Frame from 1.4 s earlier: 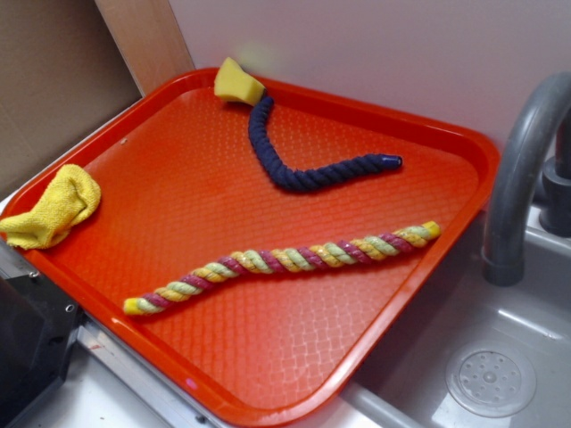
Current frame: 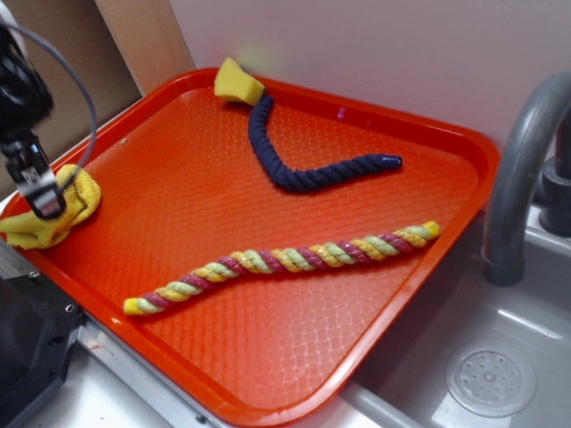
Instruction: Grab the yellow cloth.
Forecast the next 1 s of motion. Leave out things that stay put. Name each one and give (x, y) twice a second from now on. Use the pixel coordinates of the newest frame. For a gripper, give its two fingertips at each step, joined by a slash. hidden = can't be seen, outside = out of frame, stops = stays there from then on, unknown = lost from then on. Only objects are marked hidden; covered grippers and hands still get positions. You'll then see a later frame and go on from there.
yellow cloth: (54, 210) (55, 209) (61, 149)
robot gripper: (53, 215)/(0, 178) (68, 228)/(45, 210) (52, 150)/(34, 139)

